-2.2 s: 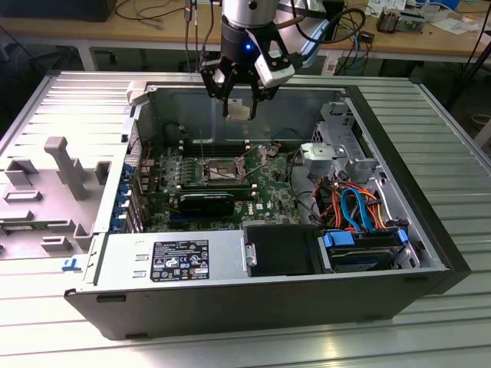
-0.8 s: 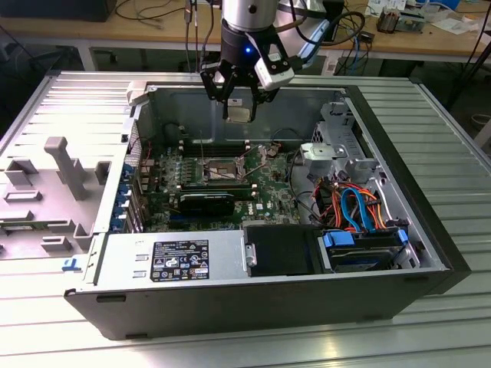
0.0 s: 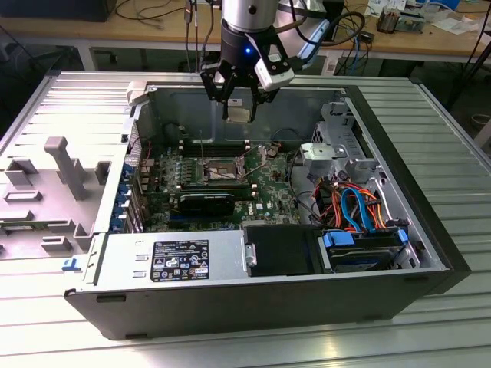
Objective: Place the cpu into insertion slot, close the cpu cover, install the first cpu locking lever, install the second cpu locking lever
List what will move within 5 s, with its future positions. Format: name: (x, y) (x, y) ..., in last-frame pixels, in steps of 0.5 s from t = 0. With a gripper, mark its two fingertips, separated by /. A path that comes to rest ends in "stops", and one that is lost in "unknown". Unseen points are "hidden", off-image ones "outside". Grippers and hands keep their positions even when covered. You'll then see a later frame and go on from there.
silver square CPU: (239, 115) (239, 117) (239, 119) (239, 121) (239, 123) (239, 124) (239, 126) (239, 127) (239, 132) stops
gripper: (250, 118)/(227, 117) (250, 119)/(227, 118) (250, 121)/(227, 120) (250, 123)/(227, 122) (250, 125)/(227, 124) (250, 126)/(227, 126) (250, 128)/(227, 127) (250, 129)/(227, 128) (250, 132)/(227, 132) stops

